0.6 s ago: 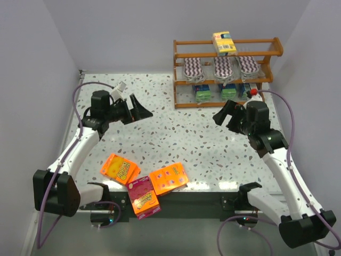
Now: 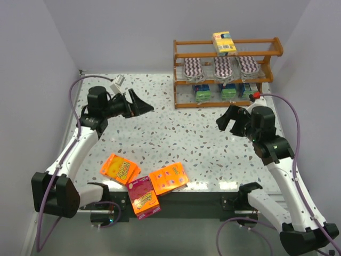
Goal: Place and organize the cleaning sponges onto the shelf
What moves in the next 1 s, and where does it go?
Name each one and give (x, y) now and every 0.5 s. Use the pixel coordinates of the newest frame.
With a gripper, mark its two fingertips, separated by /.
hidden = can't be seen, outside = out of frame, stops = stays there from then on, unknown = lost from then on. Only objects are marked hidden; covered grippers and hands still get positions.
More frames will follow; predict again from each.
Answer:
robot's left gripper: (143, 109)/(153, 107) (143, 102)/(152, 102) (143, 99)/(152, 100)
robot's right gripper: (217, 120)/(235, 124) (222, 121)/(240, 125) (224, 122)/(243, 127)

